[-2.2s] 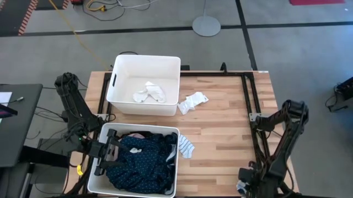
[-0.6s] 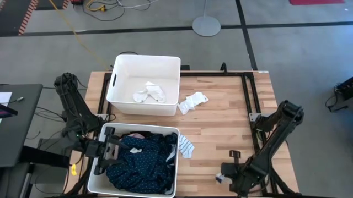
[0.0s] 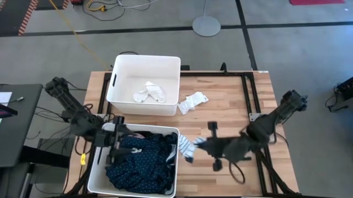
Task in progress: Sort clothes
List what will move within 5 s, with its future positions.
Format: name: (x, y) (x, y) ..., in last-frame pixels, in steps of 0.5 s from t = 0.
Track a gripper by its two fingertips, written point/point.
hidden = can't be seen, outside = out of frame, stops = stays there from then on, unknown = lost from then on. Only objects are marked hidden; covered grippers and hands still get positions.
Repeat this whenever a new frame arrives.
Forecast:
striped sock: (192, 150) (175, 120) (167, 120) (170, 119) (170, 128) (166, 127) (161, 116) (158, 94) (154, 84) (147, 83) (146, 89)
robot's left gripper: (137, 137)/(135, 151) (150, 127)/(150, 141) (161, 118)/(163, 131) (166, 110)/(169, 124) (168, 118)/(170, 127) (168, 128)/(168, 128) (158, 113)/(158, 114) (158, 90)/(158, 90) (152, 75)/(152, 75) (140, 71)/(140, 71) (140, 79)/(141, 80)
robot's right gripper: (196, 147)/(196, 147) (177, 118)/(177, 118) (167, 117)/(167, 117) (165, 121)/(165, 121) (166, 127)/(166, 127) (170, 127)/(170, 127) (179, 127)/(179, 122) (200, 143)/(200, 137) (217, 162)/(217, 156) (222, 167)/(222, 161) (219, 167)/(219, 161)

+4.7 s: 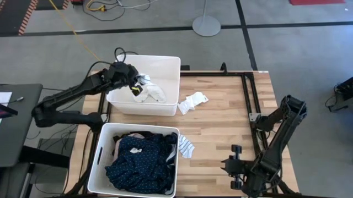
striped sock: (144, 82) (147, 94) stops
striped sock: (185, 146) (185, 146) (185, 146) (185, 146) (185, 146) (184, 147) (186, 147) (195, 147) (197, 145) (200, 143) (200, 138)
robot's left gripper: (139, 74)/(140, 75) (140, 79)/(142, 84) (142, 82)/(143, 92) (141, 111)/(139, 122) (146, 149)/(142, 161) (148, 175)/(143, 186) (148, 176)/(143, 187) (148, 175)/(143, 187) (149, 173)/(144, 185) (152, 166)/(149, 177) (163, 144)/(163, 156)
robot's right gripper: (220, 168)/(221, 162) (217, 165)/(218, 159) (209, 160)/(211, 153) (193, 156)/(196, 147) (185, 152)/(187, 143) (183, 150)/(185, 142) (190, 148)/(190, 148) (198, 147)/(198, 147) (204, 144)/(204, 144) (208, 142)/(208, 142) (206, 138)/(206, 138)

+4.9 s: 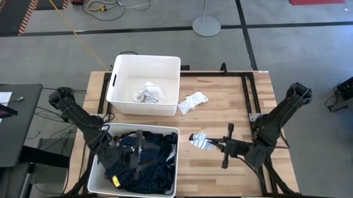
striped sock: (201, 141) (195, 126) (189, 111) (184, 99) (181, 92) (171, 80) (161, 73) (151, 85) (154, 88) (157, 91) (157, 91)
robot's left gripper: (161, 149)/(159, 161) (174, 123)/(174, 134) (180, 105)/(181, 116) (181, 90)/(182, 100) (180, 87)/(181, 89) (174, 73)/(174, 73) (158, 62)/(158, 62) (148, 72)/(149, 74) (144, 72)/(146, 81) (155, 90)/(153, 101) (154, 119)/(151, 131)
robot's right gripper: (207, 140)/(207, 140) (202, 125)/(202, 125) (196, 108)/(196, 108) (189, 95)/(189, 95) (186, 88)/(186, 88) (187, 85)/(188, 83) (189, 92)/(193, 83) (193, 96)/(196, 89) (198, 100)/(201, 93) (199, 104)/(202, 97) (193, 110)/(195, 104)

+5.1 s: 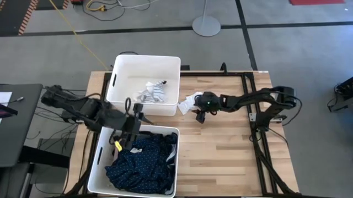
white sock: (192, 102) (190, 103) (196, 101) (199, 106) (201, 114) (200, 120) (198, 124) (191, 123) (181, 103) (161, 88) (150, 87)
robot's left gripper: (154, 124)/(151, 135) (153, 132)/(150, 143) (152, 133)/(149, 144) (154, 134)/(151, 144) (164, 121)/(163, 132) (183, 110)/(182, 121) (194, 111)/(191, 122) (191, 120)/(191, 120) (182, 97)/(182, 97) (157, 60)/(157, 60) (145, 73)/(145, 74)
robot's right gripper: (192, 111)/(194, 105) (191, 105)/(191, 104) (199, 94)/(199, 94) (205, 97)/(205, 97) (205, 106)/(205, 106) (206, 112)/(206, 112) (200, 117)/(200, 117) (200, 118)/(200, 118) (203, 118)/(203, 110) (212, 132)/(213, 123) (216, 138)/(216, 130)

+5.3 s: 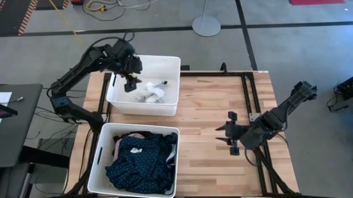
robot's left gripper: (141, 73)/(141, 81) (131, 74)/(132, 85) (108, 81)/(108, 94) (100, 93)/(100, 105) (105, 101)/(104, 113) (107, 102)/(105, 114) (108, 103)/(106, 115) (112, 109)/(109, 120) (120, 98)/(119, 110) (118, 98)/(118, 109) (113, 100)/(112, 112)
robot's right gripper: (216, 138)/(216, 130) (221, 138)/(220, 130) (229, 132)/(228, 123) (237, 124)/(237, 115) (242, 117)/(241, 109) (252, 114)/(250, 106) (253, 115)/(251, 108) (247, 126)/(244, 119) (240, 126)/(239, 118) (245, 115)/(246, 108) (247, 110)/(250, 103)

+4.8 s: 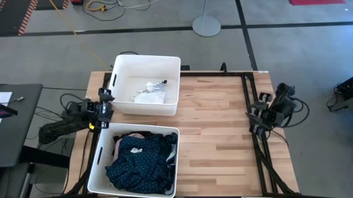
robot's left gripper: (115, 98)/(114, 110) (114, 101)/(113, 113) (114, 102)/(112, 114) (115, 102)/(112, 114) (126, 105)/(123, 115) (132, 107)/(131, 118) stops
robot's right gripper: (245, 114)/(247, 106) (246, 107)/(249, 100) (246, 102)/(250, 96) stops

